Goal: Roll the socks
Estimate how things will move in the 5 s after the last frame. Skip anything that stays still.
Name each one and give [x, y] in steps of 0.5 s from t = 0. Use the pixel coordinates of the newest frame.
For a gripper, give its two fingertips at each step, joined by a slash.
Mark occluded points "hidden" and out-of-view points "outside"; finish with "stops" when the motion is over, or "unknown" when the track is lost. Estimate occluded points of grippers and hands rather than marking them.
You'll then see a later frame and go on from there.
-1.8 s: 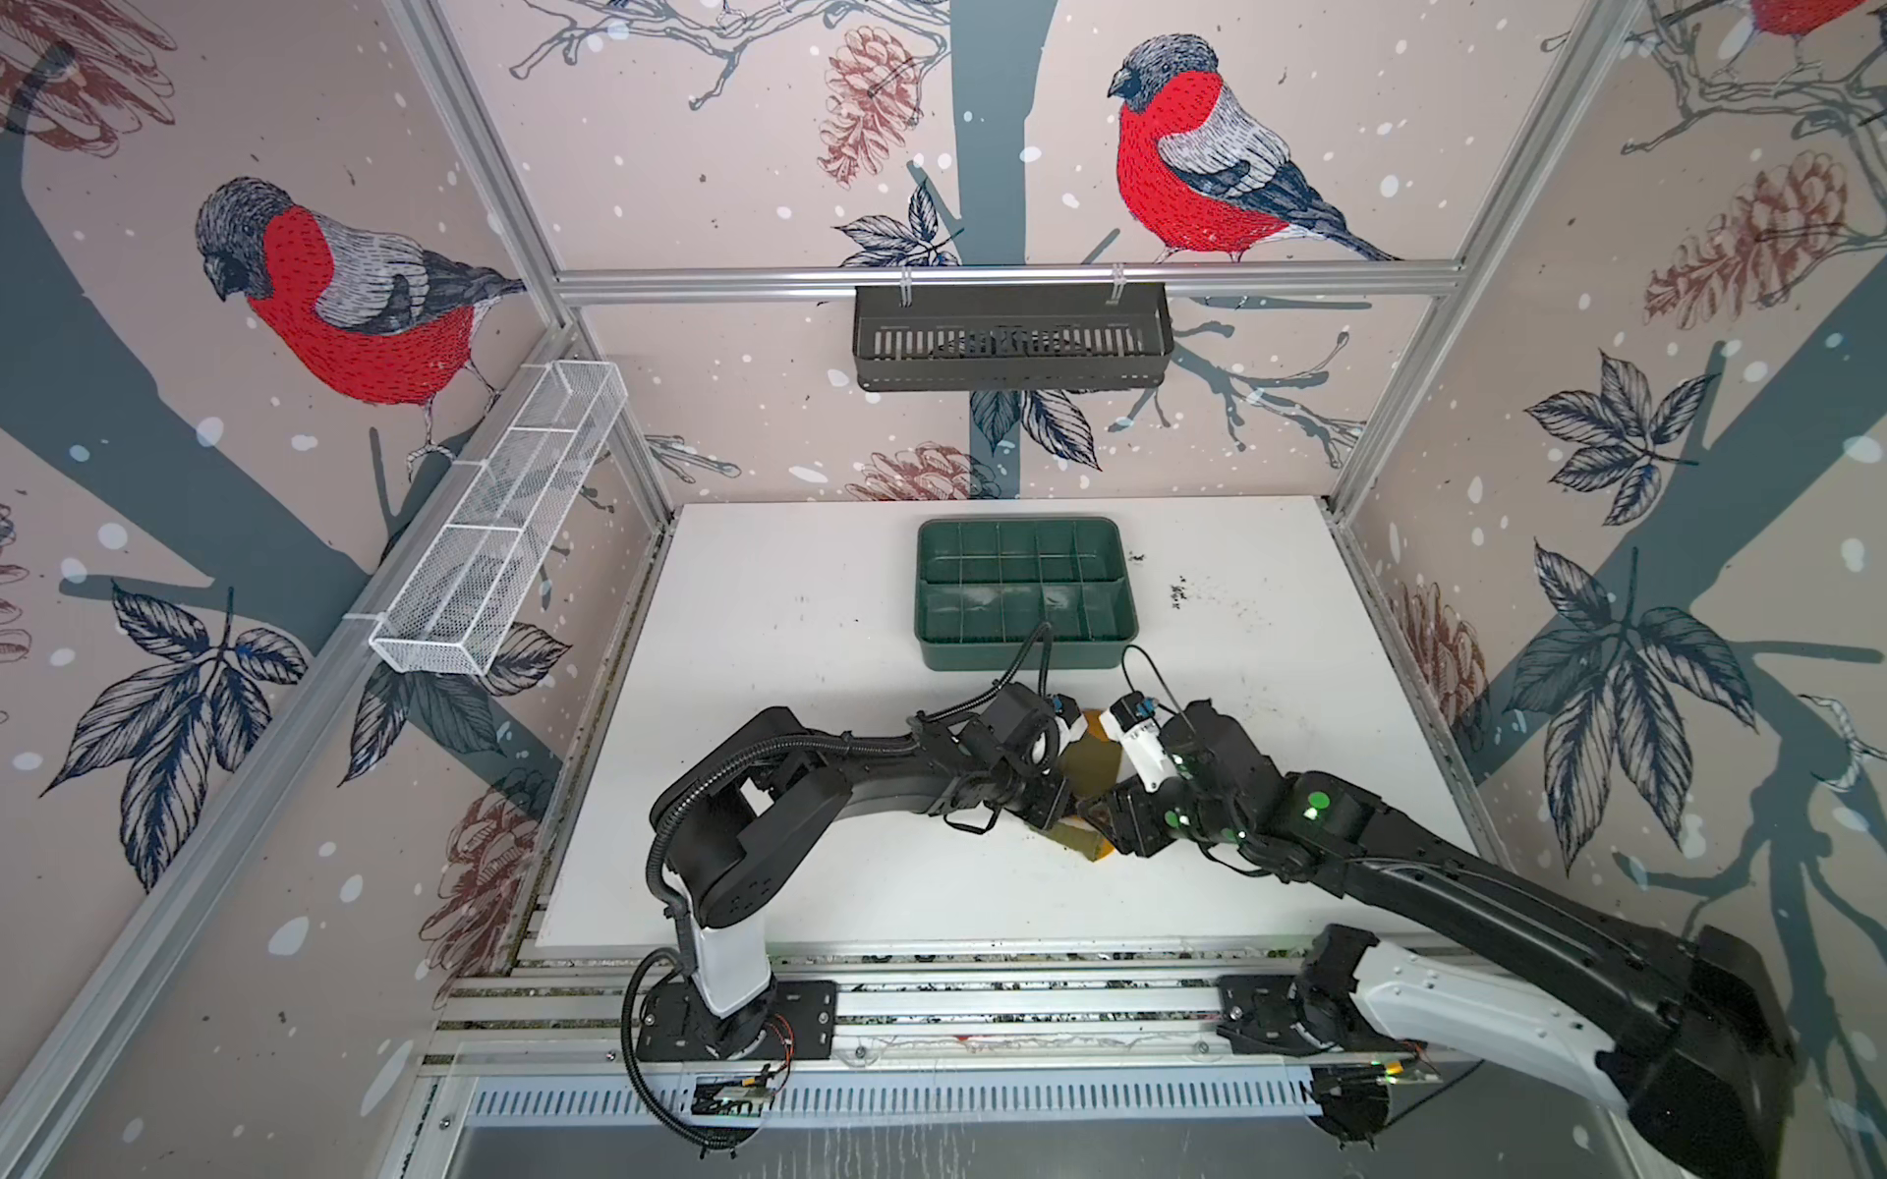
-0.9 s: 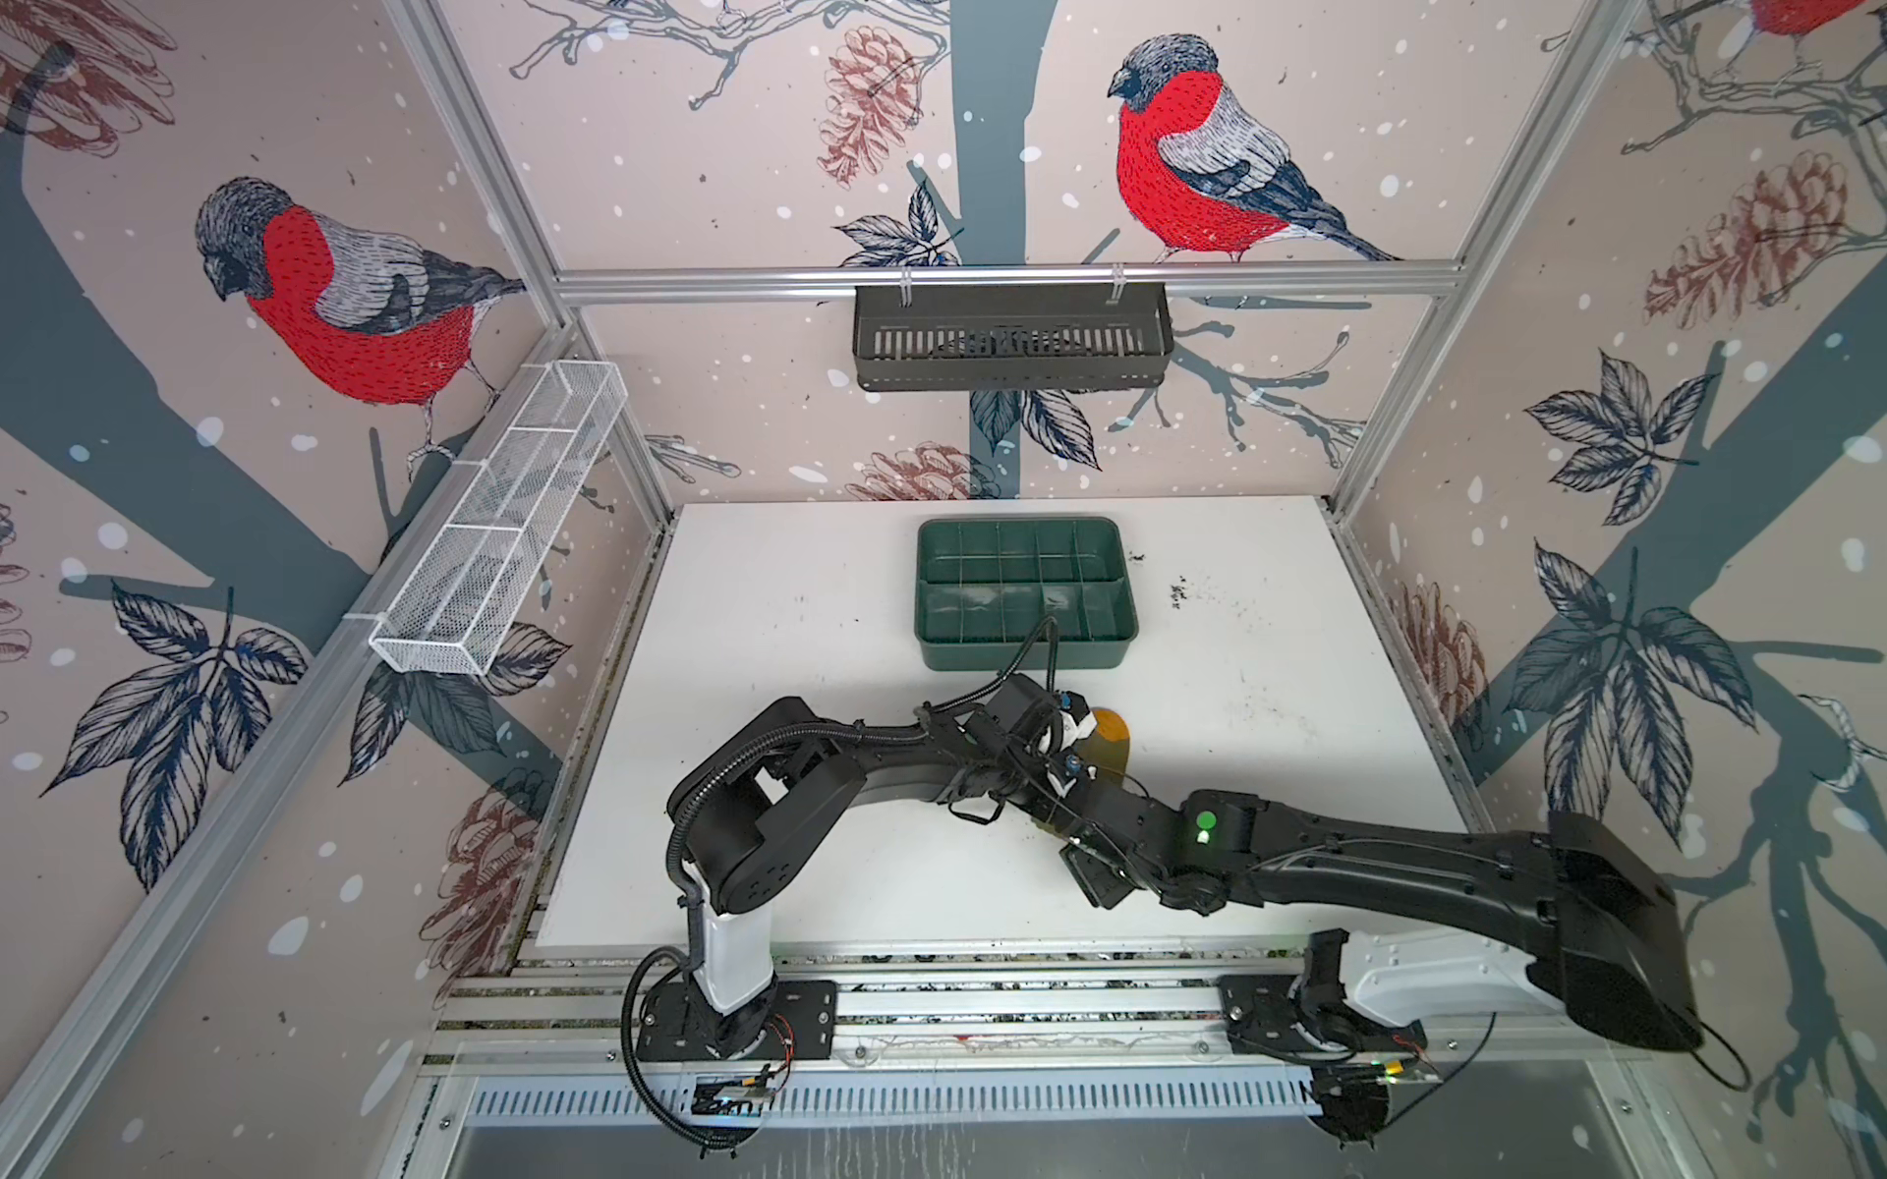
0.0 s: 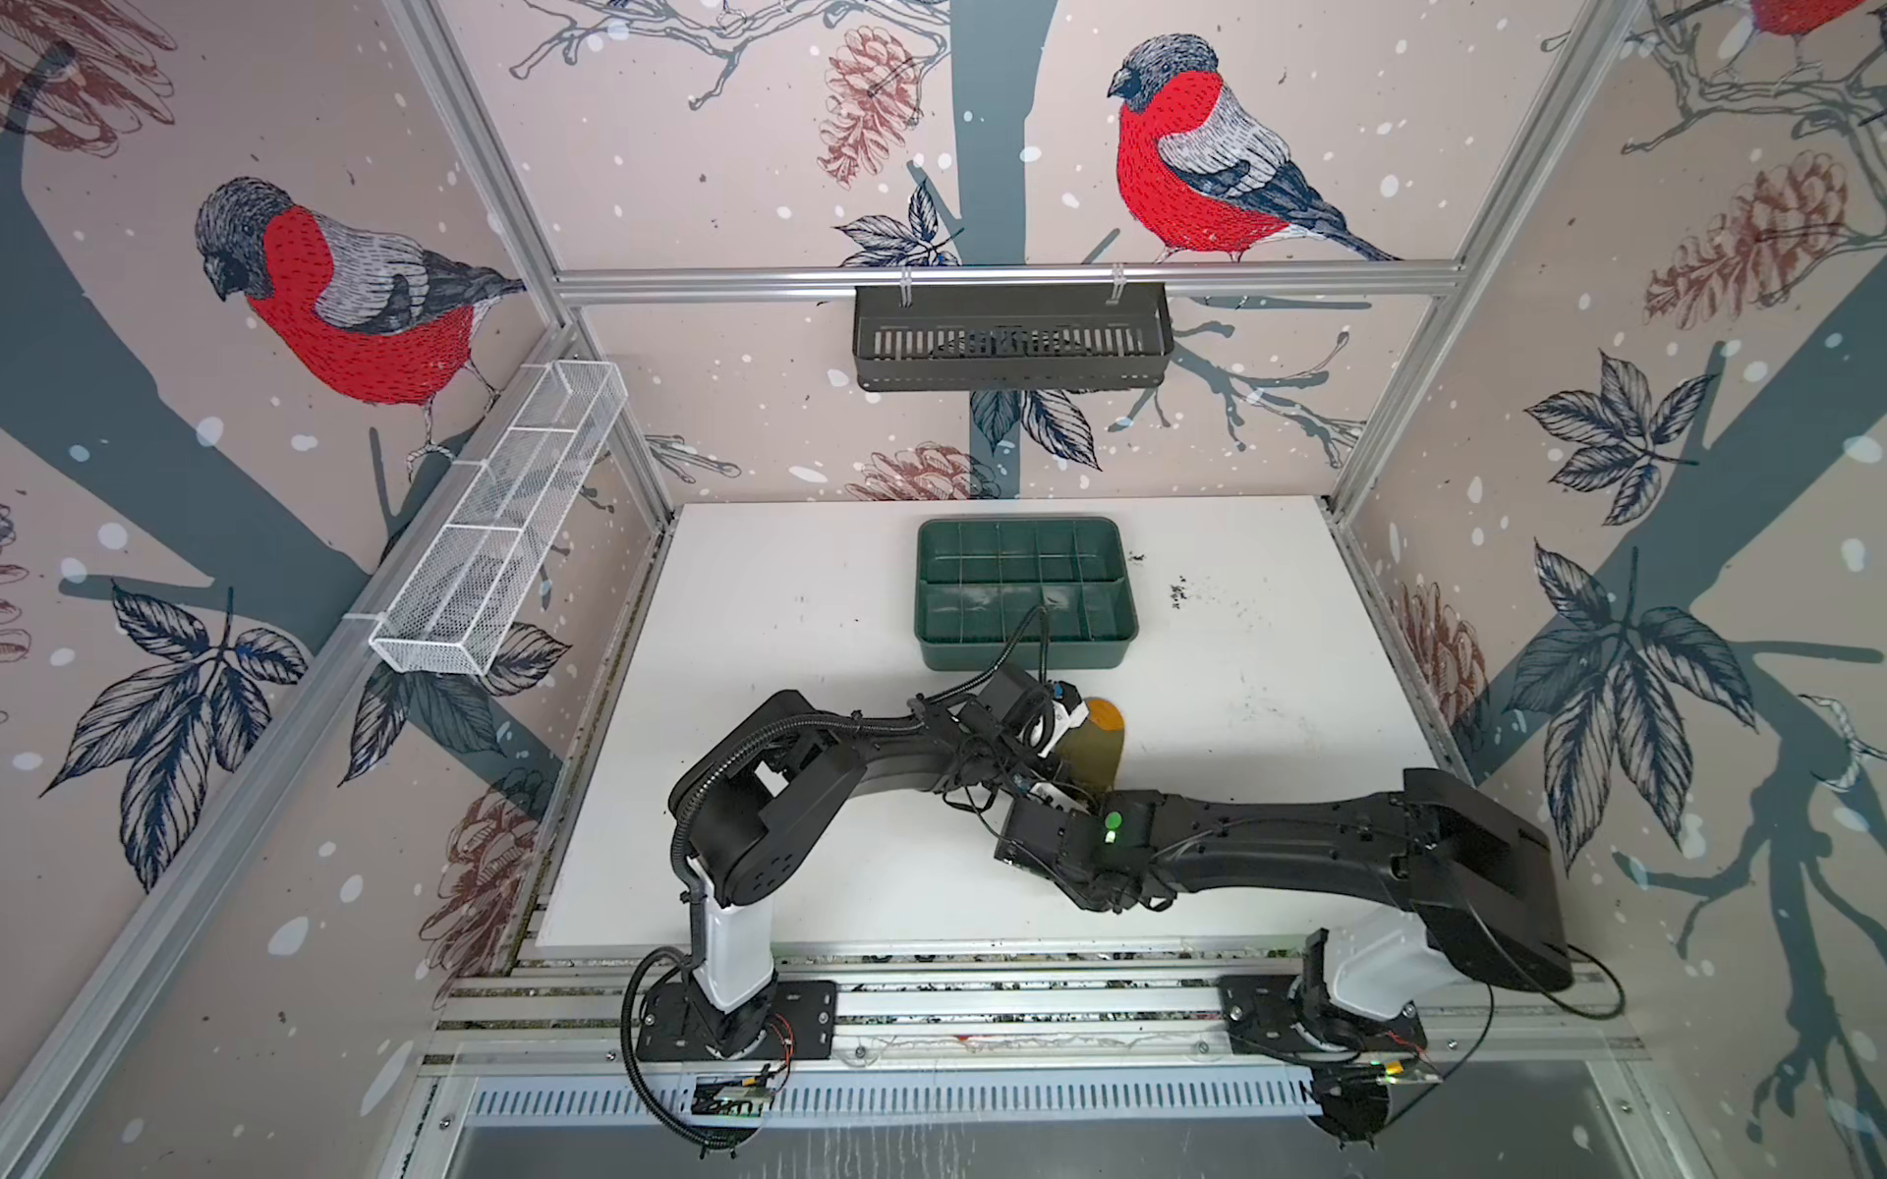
robot's left gripper: [1071, 797]/[1075, 800] [1070, 797]/[1074, 800] [1073, 799]/[1075, 802] [1071, 796]/[1074, 799] [1063, 781]/[1066, 784] [1062, 775]/[1065, 778] [1063, 776]/[1066, 779] [1036, 752]/[1054, 764] [1016, 814]/[1048, 821] [1025, 810]/[1057, 813] [1038, 802]/[1065, 804]
robot's right gripper: [1059, 855]/[1093, 821] [1127, 760]/[1138, 760] [1087, 783]/[1093, 784] [1090, 805]/[1095, 806] [1076, 820]/[1080, 821] [1083, 781]/[1089, 783] [1088, 807]/[1092, 808] stops

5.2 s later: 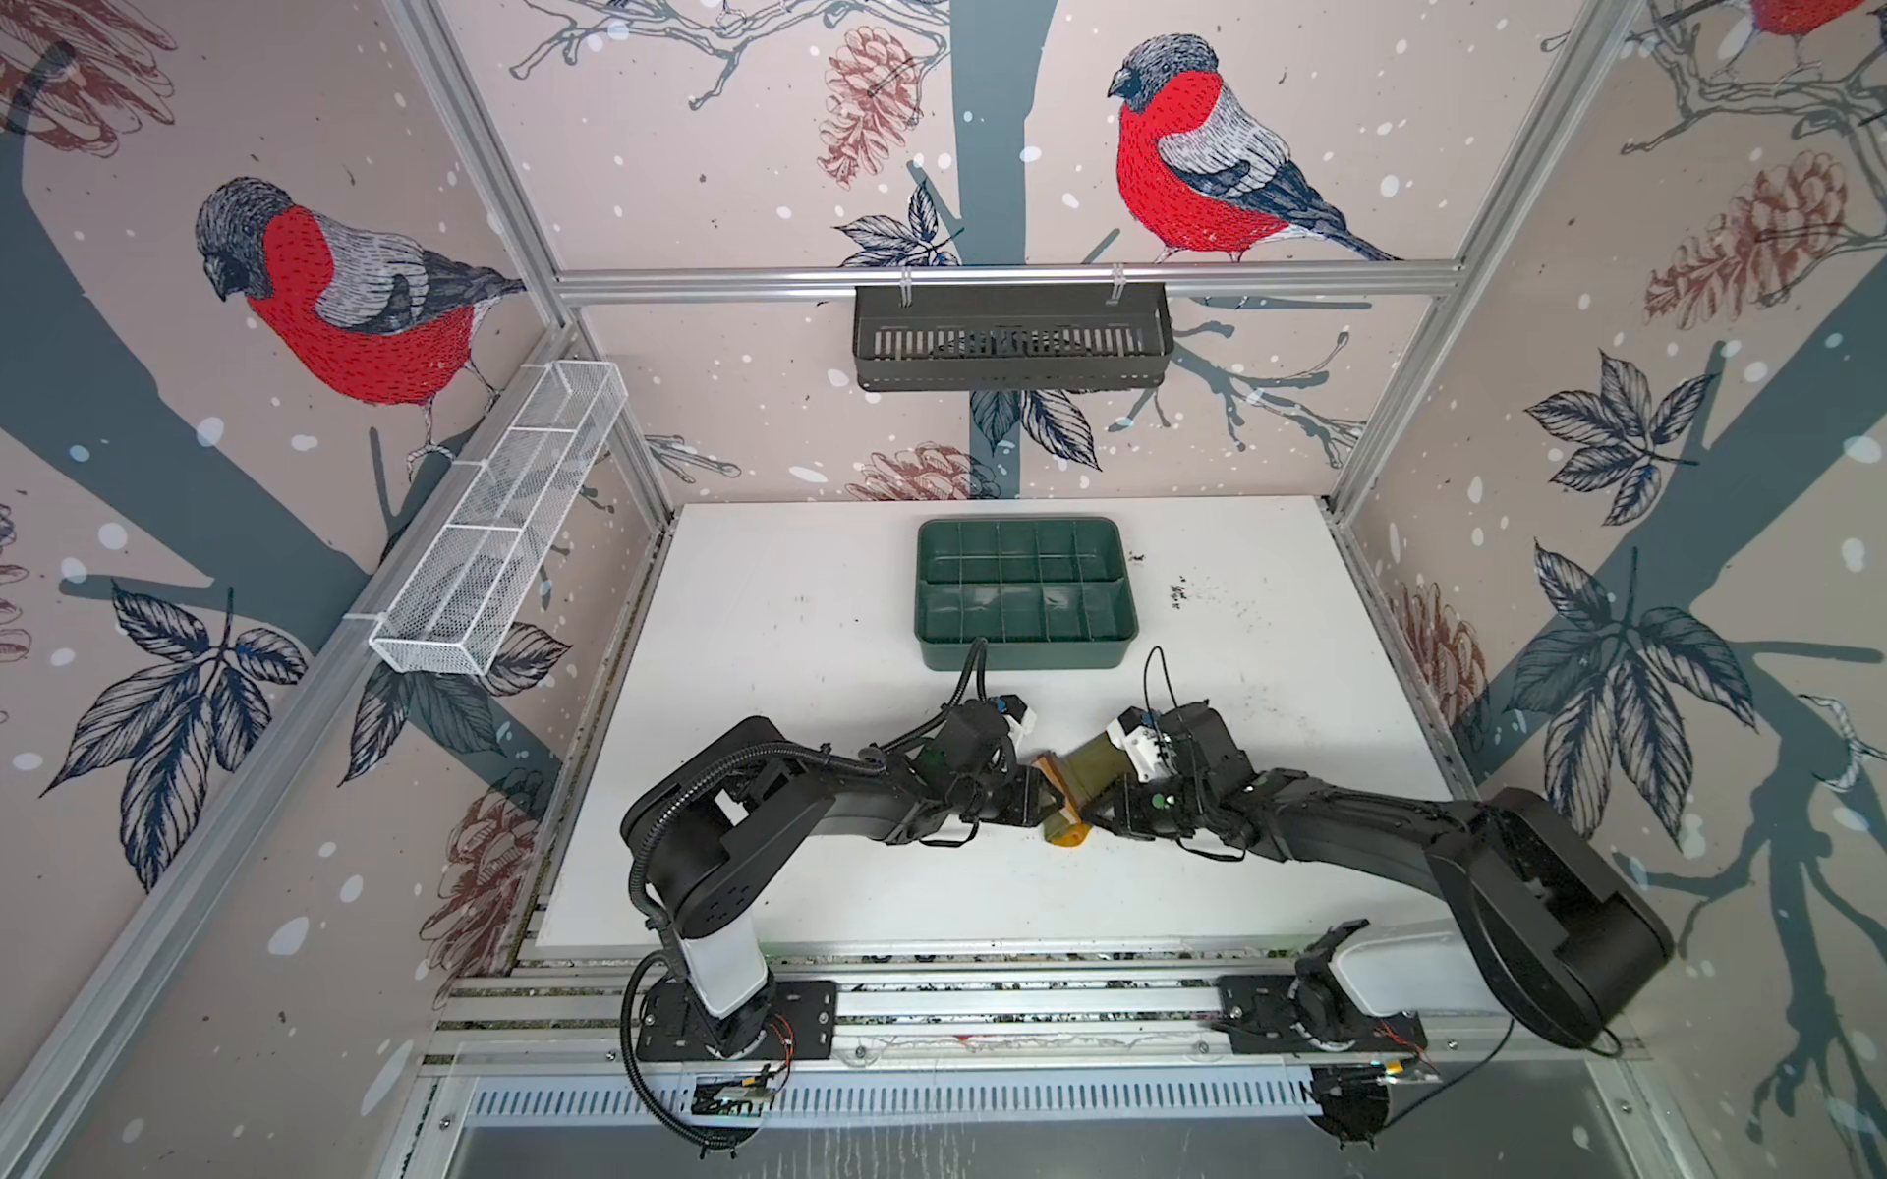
olive and yellow socks: [1085, 784] [1079, 775] [1073, 766] [1067, 755] [1061, 744] [1055, 734] [1046, 738] stops
robot's left gripper: [1044, 801]/[1063, 802] [1045, 783]/[1052, 785] [1021, 766]/[1028, 769] [1001, 754]/[1007, 757] [1003, 732]/[1009, 736] [1021, 713]/[1026, 718] [1007, 717]/[1013, 722] [1011, 727]/[1019, 732] [1010, 731]/[1023, 740] [1012, 740]/[1031, 750] [1039, 742]/[1056, 750]
robot's right gripper: [1080, 810]/[1083, 811] [1070, 807]/[1075, 808] [1095, 752]/[1107, 756] [1123, 742]/[1133, 745] [1109, 740]/[1124, 745] [1105, 733]/[1113, 736] [1110, 717]/[1114, 717] [1054, 742]/[1054, 742] [1033, 744]/[1033, 744] stops

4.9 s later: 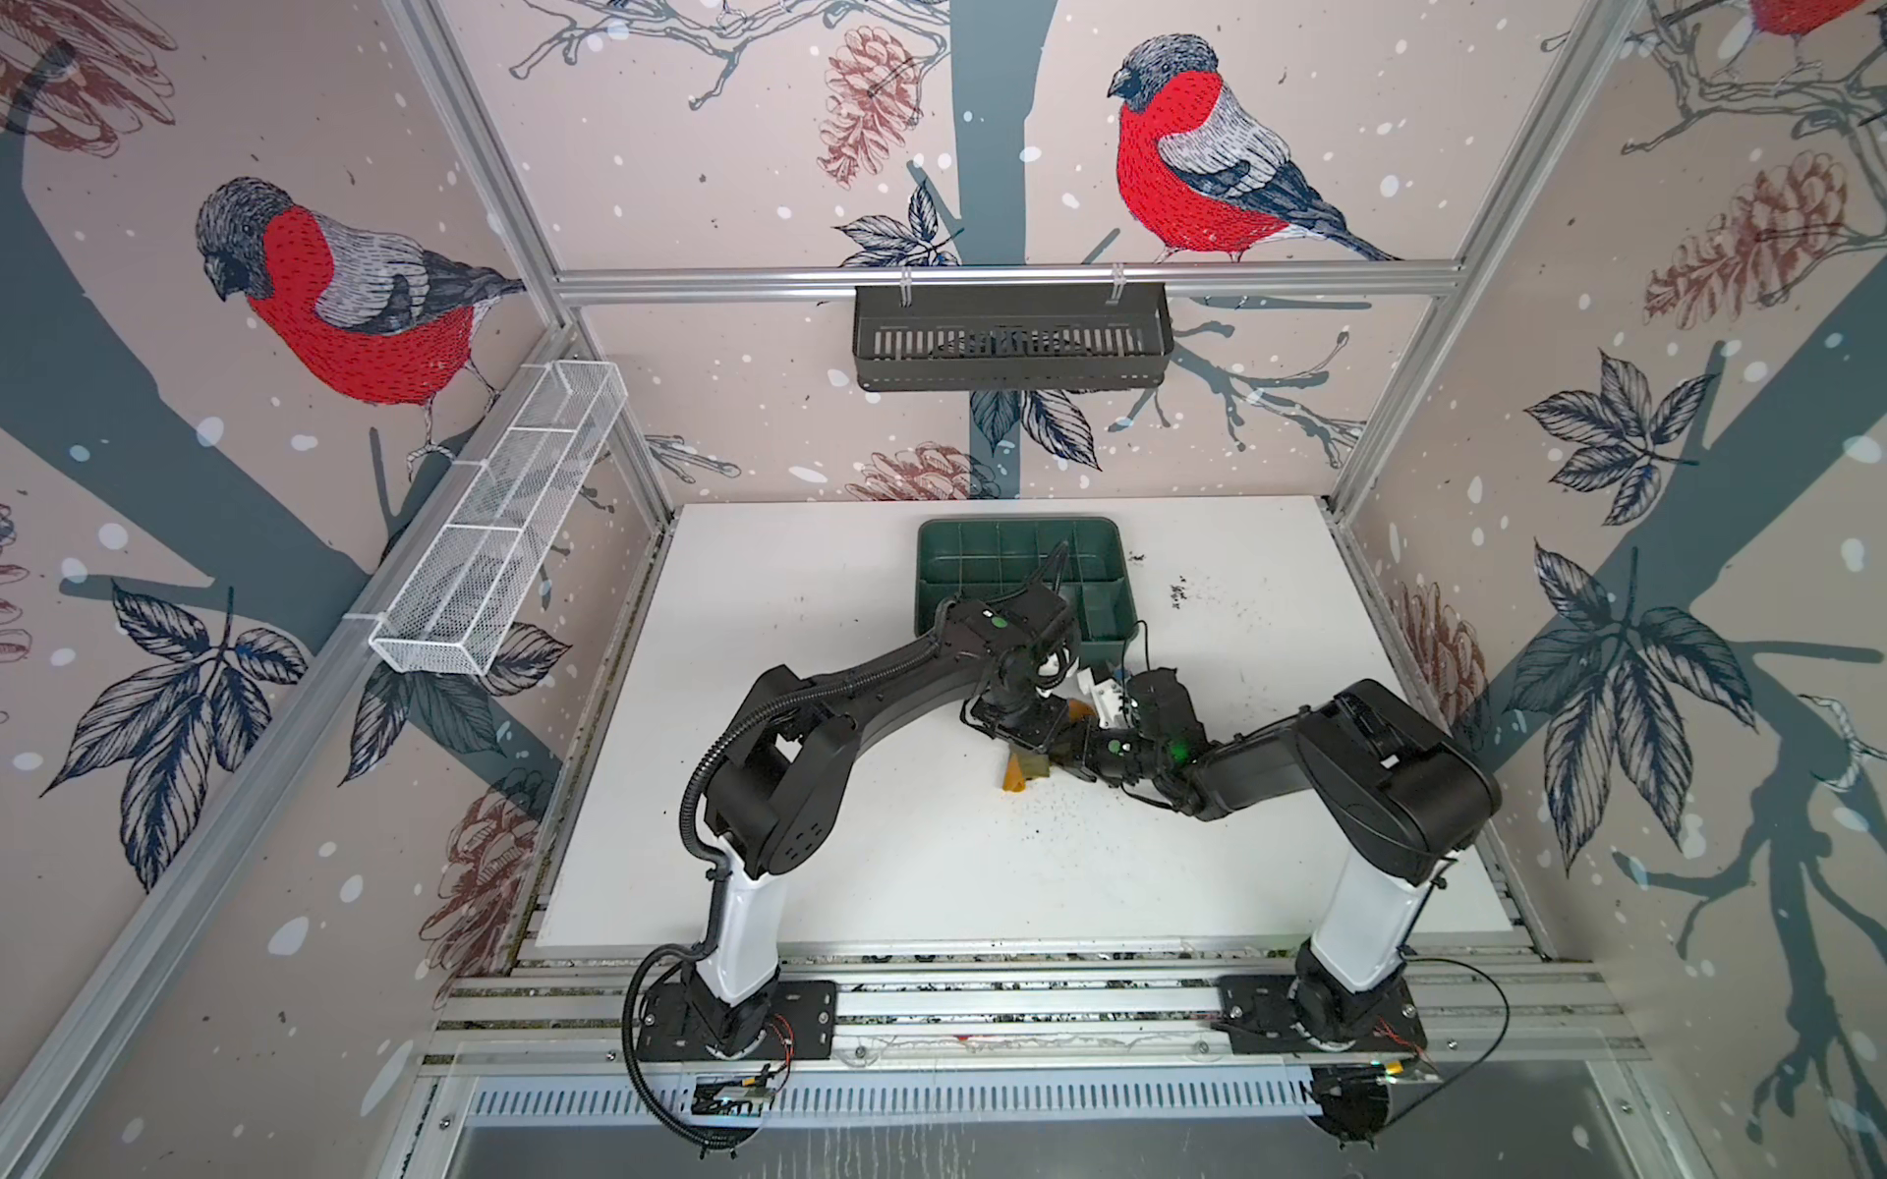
robot's left gripper: [1033, 742]/[1050, 751] [1044, 740]/[1060, 746] [1042, 731]/[1056, 736] [1053, 726]/[1065, 730] [1071, 727]/[1083, 731] [1081, 732]/[1092, 734] [1084, 738]/[1095, 740] [1083, 739]/[1094, 741] [1083, 735]/[1093, 735] [1079, 721]/[1089, 721] [1081, 712]/[1091, 712]
robot's right gripper: [1036, 744]/[1037, 744] [1036, 743]/[1039, 746] [1046, 739]/[1053, 745] [1059, 739]/[1061, 741] [1056, 751]/[1057, 753] [1072, 745]/[1079, 751] [1080, 735]/[1087, 738] [1071, 734]/[1078, 736] [1072, 734]/[1078, 735] [1109, 740]/[1126, 746] [1109, 736]/[1127, 745]

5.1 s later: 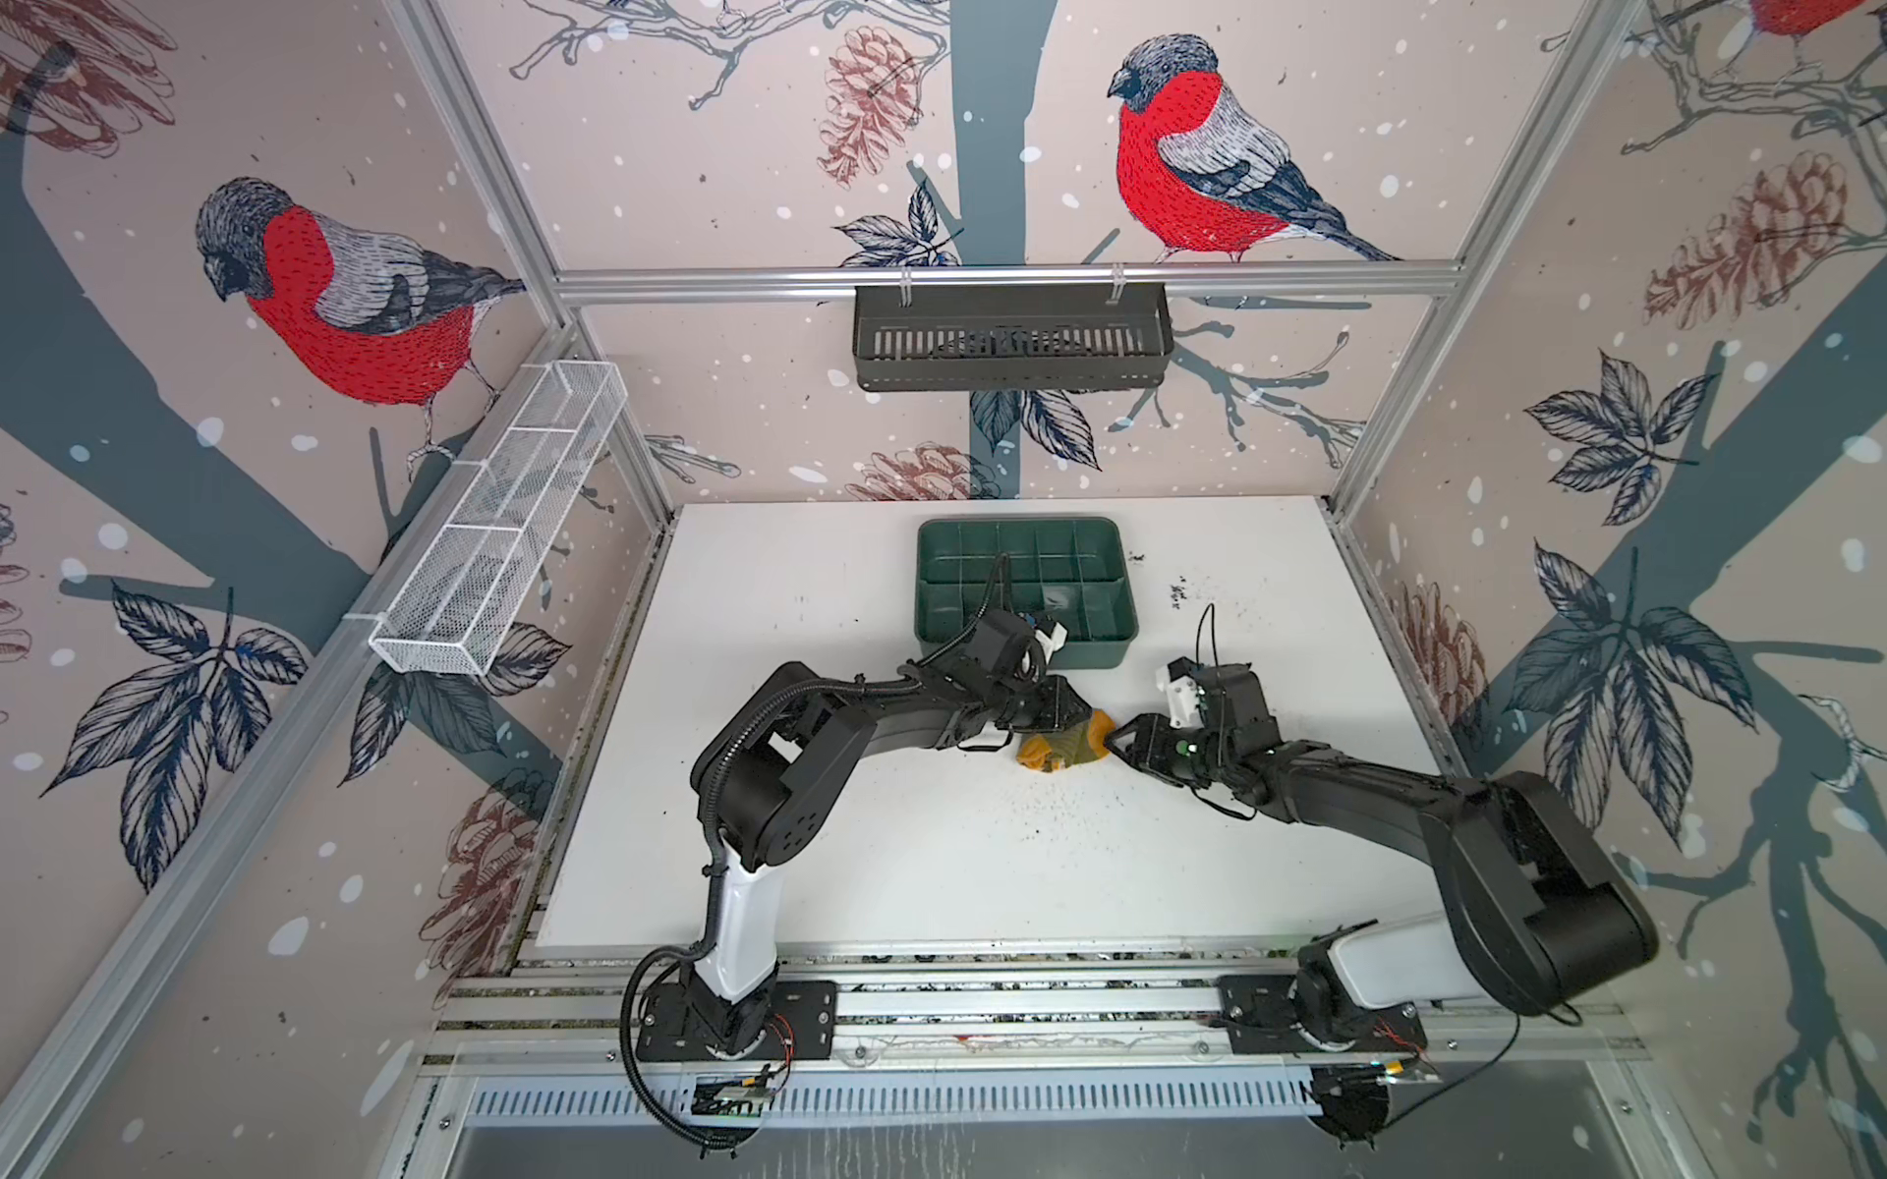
robot's left gripper: [1081, 712]/[1091, 712] [1064, 686]/[1075, 687] [1032, 738]/[1043, 740] [1039, 744]/[1050, 746] [1048, 741]/[1058, 743] [1055, 743]/[1065, 744] [1063, 740]/[1072, 742] [1065, 738]/[1073, 740] [1063, 735]/[1071, 737] [1062, 733]/[1071, 734] [1054, 714]/[1065, 716]
robot's right gripper: [1107, 736]/[1125, 745] [1104, 732]/[1122, 741] [1103, 731]/[1121, 740] [1099, 712]/[1118, 721] [1076, 718]/[1094, 725] [1072, 716]/[1087, 721] [1074, 710]/[1081, 712] [1085, 693]/[1102, 698] [1102, 707]/[1125, 715] [1092, 700]/[1109, 706] [1099, 706]/[1107, 710]

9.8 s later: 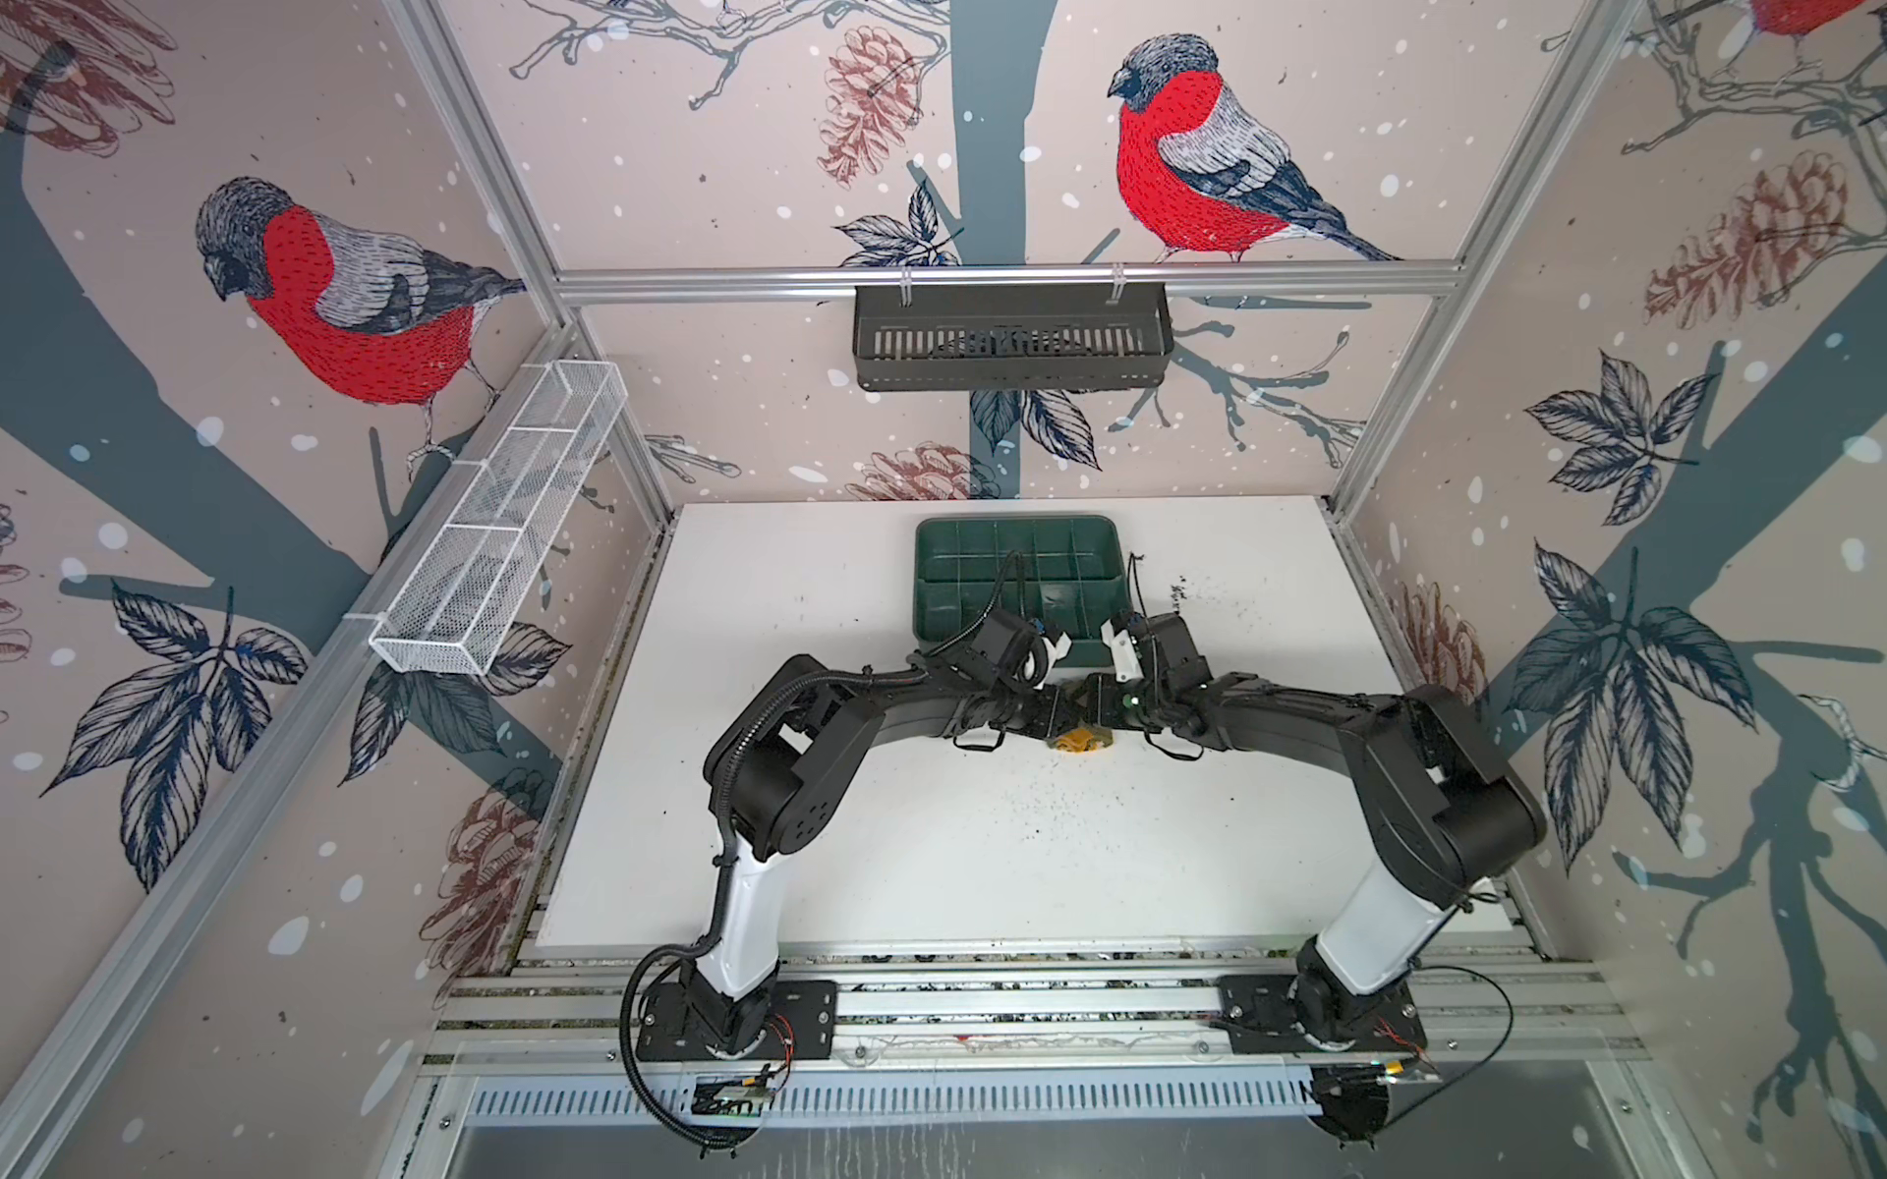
olive and yellow socks: [1079, 716] [1076, 713] [1085, 704] [1106, 649] [1127, 572] [1117, 581] [1107, 605] [1108, 617] stops
robot's left gripper: [1068, 721]/[1077, 723] [1058, 715]/[1067, 716] [1018, 701]/[1028, 702] [1011, 663]/[1022, 665] [1010, 633]/[1023, 637] [994, 640]/[1007, 643] [989, 644]/[1002, 647] stops
robot's right gripper: [1071, 697]/[1095, 700] [1077, 697]/[1079, 697] [1084, 703]/[1088, 703] [1111, 629]/[1116, 629] [1149, 532]/[1155, 532] [1126, 554]/[1131, 553] [1110, 569]/[1116, 567] [1114, 578]/[1119, 576] [1107, 592]/[1111, 590] [1105, 602]/[1109, 600] [1101, 606]/[1105, 604]

